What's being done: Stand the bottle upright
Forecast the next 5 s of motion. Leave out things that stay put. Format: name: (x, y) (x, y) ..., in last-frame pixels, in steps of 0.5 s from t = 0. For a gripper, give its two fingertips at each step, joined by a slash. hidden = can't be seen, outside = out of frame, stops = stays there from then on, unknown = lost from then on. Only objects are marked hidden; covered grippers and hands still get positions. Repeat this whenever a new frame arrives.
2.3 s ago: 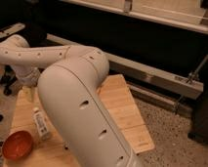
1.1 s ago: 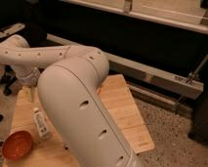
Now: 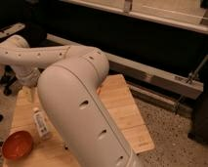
robot's right gripper: (32, 102)/(44, 83) (32, 102)/(44, 83) (32, 102)/(44, 83) (27, 103)/(41, 83) (19, 105)/(41, 88) (18, 111)/(39, 94) (20, 117)/(37, 98) (21, 116)/(39, 99) (24, 116)/(42, 101) (24, 118)/(42, 103) (25, 118)/(43, 104)

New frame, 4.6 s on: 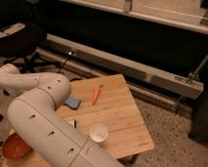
robot's right gripper: (23, 119)/(42, 103) (25, 118)/(44, 103) (28, 117)/(46, 103) (27, 117)/(46, 103) (32, 115)/(42, 107) (32, 116)/(43, 108) (29, 113)/(40, 105) (26, 110)/(36, 102) (24, 107)/(34, 99) (22, 105)/(32, 96) (22, 104)/(32, 95)

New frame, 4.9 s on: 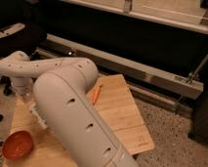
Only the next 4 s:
clear bottle with white label: (40, 115) (40, 113) (39, 111) (38, 109) (32, 101) (34, 103) (36, 105) (38, 106) (38, 106)
robot's right gripper: (21, 104)/(32, 95) (21, 102)/(32, 92) (21, 100)/(31, 91) (21, 100)/(31, 90) (20, 99)/(30, 88) (20, 100)/(30, 89) (20, 100)/(29, 89) (16, 105)/(32, 86) (15, 106)/(31, 86)

